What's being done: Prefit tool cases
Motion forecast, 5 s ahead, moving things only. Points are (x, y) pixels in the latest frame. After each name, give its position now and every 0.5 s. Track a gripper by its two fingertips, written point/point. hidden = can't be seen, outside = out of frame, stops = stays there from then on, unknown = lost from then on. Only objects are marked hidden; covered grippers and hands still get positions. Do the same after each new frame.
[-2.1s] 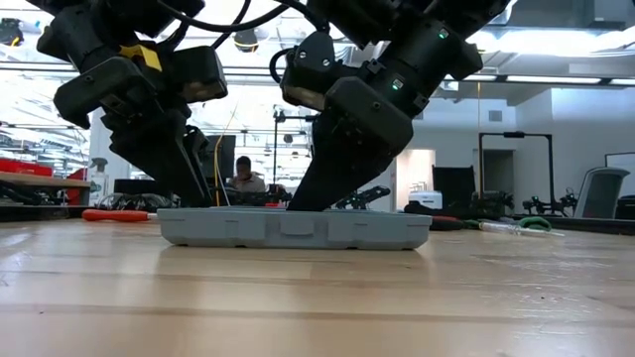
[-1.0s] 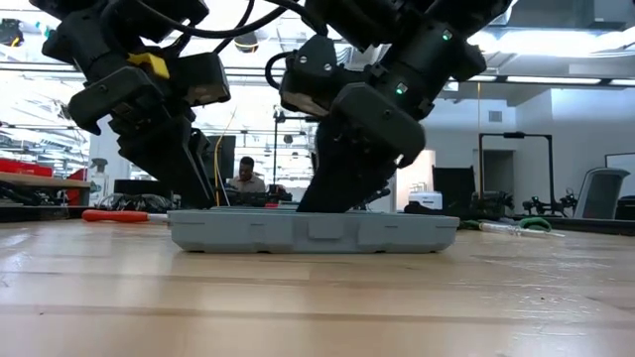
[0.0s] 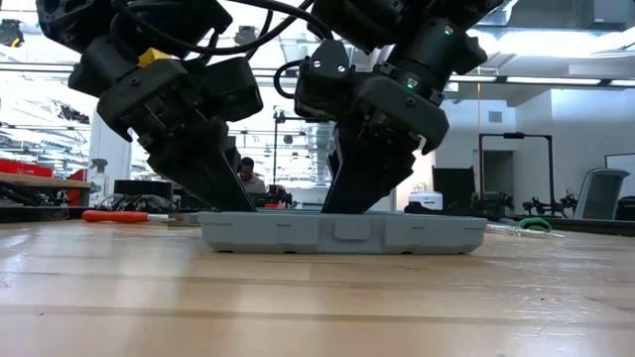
grey plastic tool case: (342, 232) (341, 232) (341, 232) (340, 233) (325, 232) (287, 232) (266, 232) (262, 232) (255, 232) (274, 231) (273, 231)
left gripper: (254, 225)/(263, 220) (254, 225)/(263, 220) (255, 225)/(264, 220) (255, 225)/(264, 220) (251, 224)/(260, 219) (232, 221)/(242, 217) (189, 222)/(214, 219) (174, 224)/(207, 220) (165, 225)/(199, 221) (189, 225)/(215, 221) (190, 225)/(214, 220)
right gripper: (323, 227)/(317, 222) (328, 226)/(322, 221) (328, 226)/(322, 221) (327, 227)/(321, 222) (339, 222)/(333, 218) (327, 206)/(319, 197) (303, 195)/(290, 182) (300, 204)/(282, 193) (295, 202)/(278, 191) (300, 208)/(284, 197) (303, 217)/(290, 208)

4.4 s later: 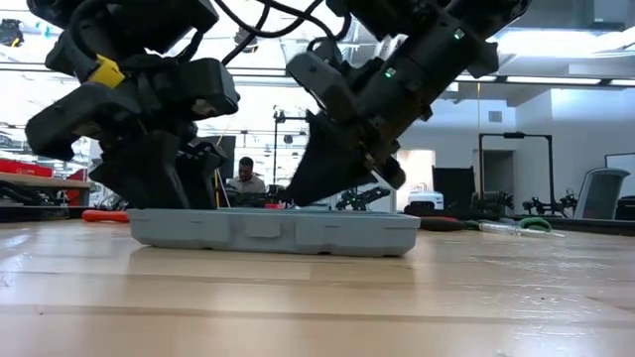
grey plastic tool case: (274, 231) (273, 231) (273, 231) (283, 233) (287, 237) (287, 240) (286, 241) (293, 241) (303, 240) (311, 240) (311, 240)
left gripper: (189, 225)/(215, 221) (189, 225)/(214, 220) (190, 224)/(213, 219) (214, 207)/(228, 192) (217, 201)/(228, 186) (214, 203)/(225, 191) (212, 219)/(226, 211) (217, 211)/(231, 205) (224, 198)/(236, 193) (233, 173)/(244, 167) (245, 98)/(263, 92)
right gripper: (300, 206)/(283, 195) (302, 215)/(289, 206) (305, 223)/(295, 216) (305, 227)/(295, 220) (312, 232)/(302, 224) (319, 235)/(309, 227) (319, 235)/(309, 227) (331, 209)/(318, 197) (345, 176)/(331, 160) (364, 131)/(355, 111) (405, 40)/(431, 19)

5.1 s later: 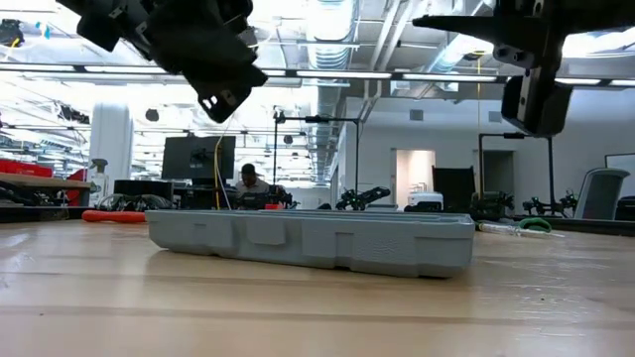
left gripper: (248, 83)/(267, 77) (242, 114)/(269, 108) (238, 142)/(263, 122) (237, 159)/(250, 118) (222, 173)/(237, 146) (213, 190)/(229, 184) (245, 189)/(255, 179) (238, 224)/(253, 219) (214, 226)/(235, 220) stops
right gripper: (413, 22)/(446, 0) (371, 54)/(378, 29) (347, 84)/(339, 58) (353, 105)/(343, 80) (359, 109)/(347, 84) (359, 125)/(346, 102) (356, 175)/(337, 156) (440, 212)/(418, 192) (413, 212)/(403, 199) (382, 209)/(373, 196) (349, 206)/(339, 191)

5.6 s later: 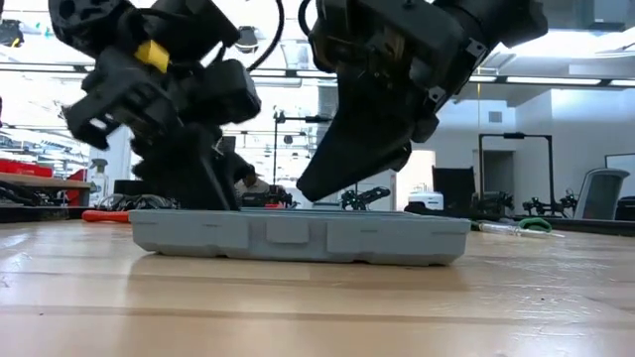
grey plastic tool case: (300, 236) (327, 236) (355, 237) (364, 237) (362, 237) (364, 237) (364, 238) (365, 239) (363, 239) (360, 238) (357, 238)
left gripper: (222, 224)/(243, 220) (247, 225)/(264, 220) (271, 226)/(284, 220) (279, 226)/(291, 220) (276, 227)/(288, 221) (276, 227)/(288, 221) (276, 227)/(288, 221) (276, 227)/(289, 221) (274, 227)/(287, 221) stops
right gripper: (311, 201)/(298, 185) (330, 211)/(320, 199) (349, 221)/(342, 213) (352, 227)/(346, 220) (344, 230)/(337, 223) (347, 231)/(339, 224) (347, 226)/(338, 218) (346, 219)/(337, 211) (349, 220)/(339, 212) (353, 226)/(343, 218) (352, 219)/(343, 210)

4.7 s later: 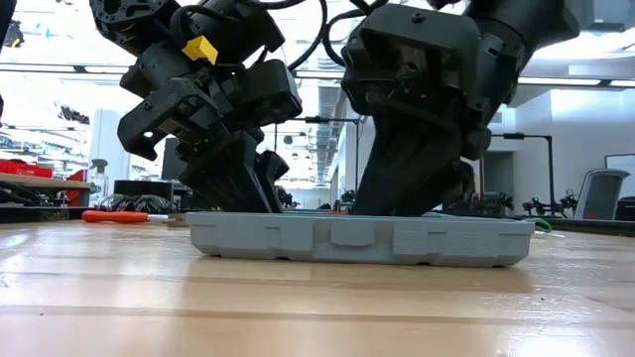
grey plastic tool case: (359, 238) (356, 238) (352, 238) (314, 240) (247, 246) (217, 238) (233, 218) (258, 209) (264, 221) (256, 228) (256, 228)
red hex key holder: (357, 216) (355, 207) (352, 198) (356, 198) hidden hidden hidden hidden hidden hidden hidden
left gripper: (271, 227)/(284, 221) (268, 227)/(281, 221) (266, 227)/(279, 221) (225, 230)/(243, 223) (176, 237)/(207, 228) (177, 218)/(197, 213) (204, 208)/(223, 204) (227, 208)/(246, 202) (240, 212)/(255, 206) (259, 204)/(269, 198) (255, 216)/(268, 212)
right gripper: (354, 228)/(345, 220) (351, 212)/(342, 204) (347, 196)/(339, 187) (377, 174)/(368, 163) (416, 191)/(408, 181) (381, 183)/(371, 171) (337, 196)/(328, 186) (320, 206)/(312, 199) (320, 207)/(312, 201) (323, 214)/(316, 209) (325, 217)/(319, 212)

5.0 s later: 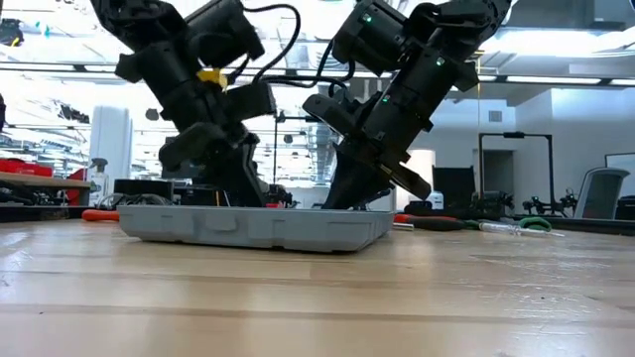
grey plastic tool case: (256, 228) (276, 231) (257, 233) (239, 235) (221, 236) (208, 236) (194, 236) stops
left gripper: (255, 216)/(268, 212) (253, 218)/(270, 214) (266, 216)/(279, 212) (279, 214)/(289, 210) (283, 212)/(291, 208) (253, 209)/(262, 205) (222, 206)/(233, 203) (212, 206)/(223, 203) (201, 212)/(213, 210) (189, 217)/(202, 216) (189, 217)/(202, 216)
right gripper: (325, 217)/(319, 212) (335, 219)/(328, 213) (324, 218)/(317, 212) (313, 217)/(306, 211) (306, 213)/(299, 206) (313, 197)/(306, 186) (320, 182)/(312, 167) (310, 179)/(304, 166) (294, 188)/(287, 178) (277, 196)/(271, 189) (275, 217)/(269, 211)

